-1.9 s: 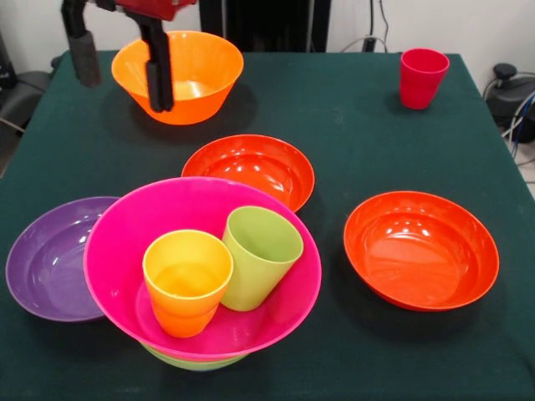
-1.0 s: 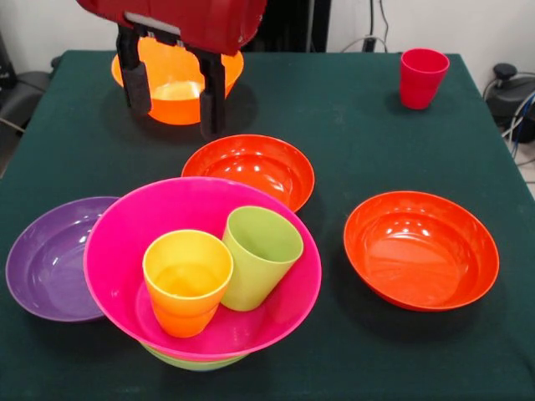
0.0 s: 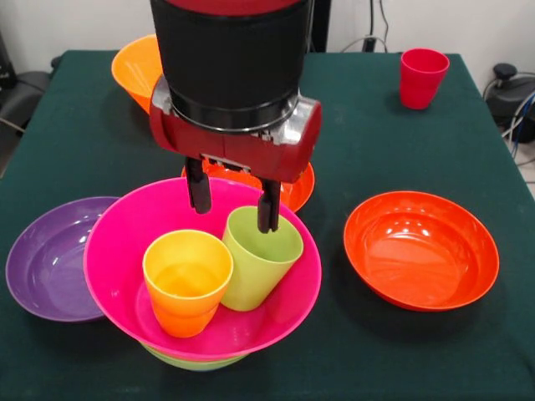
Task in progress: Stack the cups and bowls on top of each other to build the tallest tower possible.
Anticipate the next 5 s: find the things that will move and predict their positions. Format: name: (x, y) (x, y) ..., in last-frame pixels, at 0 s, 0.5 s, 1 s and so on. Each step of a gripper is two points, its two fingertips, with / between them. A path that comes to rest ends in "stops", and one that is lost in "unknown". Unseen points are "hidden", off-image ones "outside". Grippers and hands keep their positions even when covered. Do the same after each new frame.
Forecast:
gripper: (262, 227)/(213, 212) (268, 237)/(220, 222) (259, 241)/(212, 225) (254, 239)/(207, 223) (261, 246)/(214, 230) (258, 261)/(212, 244) (229, 266)/(185, 248) (200, 264)/(156, 245) (200, 265)/(156, 245) (201, 264)/(157, 243) (201, 254)/(155, 234)

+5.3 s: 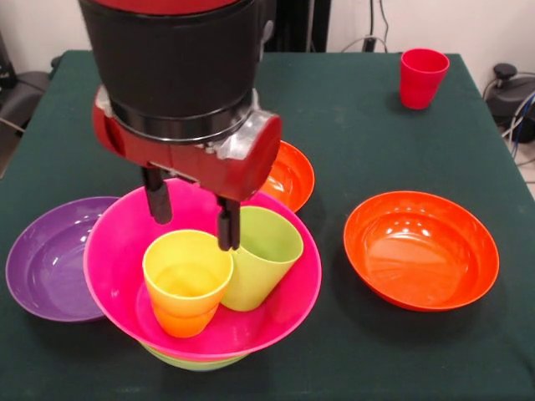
gripper: (220, 244)/(171, 224) (272, 217)/(223, 196) (254, 204)/(207, 183) (207, 212)/(162, 189) (198, 214)/(157, 193) (195, 186)/(155, 165) (194, 153)/(153, 133) (204, 133)/(159, 113) (203, 120)/(156, 100) (214, 123)/(166, 104) (235, 134)/(187, 116)

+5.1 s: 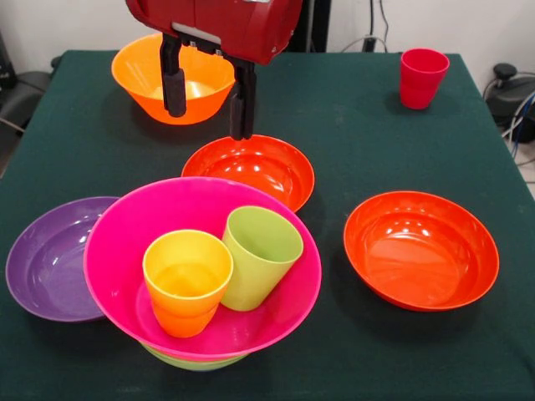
gripper: (235, 134)/(187, 116) (237, 149)/(190, 131) (244, 181)/(198, 164) (256, 217)/(212, 200) (270, 243)/(226, 227) (276, 255)/(232, 240) (276, 260)/(234, 245) (278, 264)/(236, 250) (269, 251)/(226, 236) (246, 222)/(201, 205) (225, 214)/(180, 195)

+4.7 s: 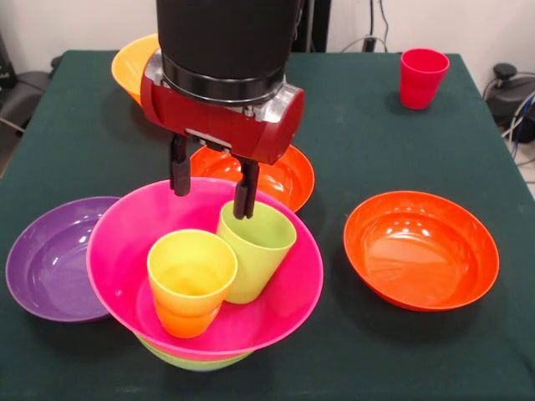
gripper: (238, 214)/(193, 196) (224, 213)/(178, 194) (210, 148)/(164, 130) outside outside outside outside outside outside outside outside

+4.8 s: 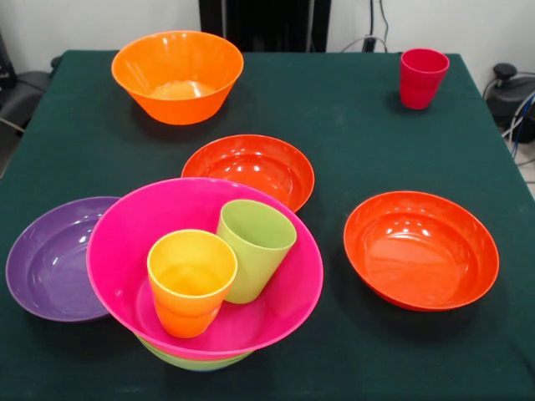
gripper: outside outside outside outside outside outside (230, 11)/(208, 9) (228, 22)/(207, 19) (221, 40)/(200, 37) (218, 49)/(198, 46) (217, 60)/(198, 56)

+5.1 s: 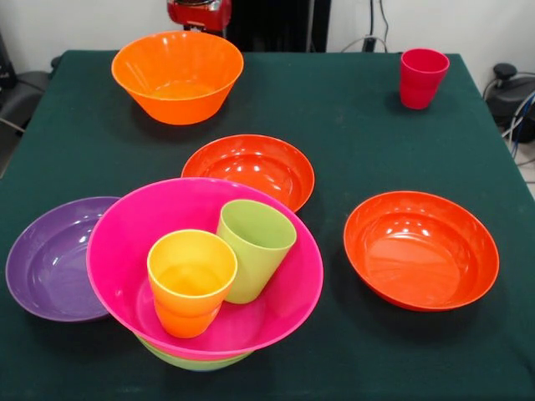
deep orange bowl: (177, 76) (168, 77) (156, 72) (152, 74) (160, 75) (169, 88) (173, 93) stops
gripper: (217, 60)/(197, 56) (199, 48)/(179, 43) (174, 20)/(154, 15) (167, 11)/(145, 6) (187, 16)/(163, 11) (220, 50)/(197, 47) (223, 51)/(202, 48) (215, 44)/(194, 40) (202, 26)/(180, 21) (199, 16)/(177, 11) (219, 21)/(196, 17)

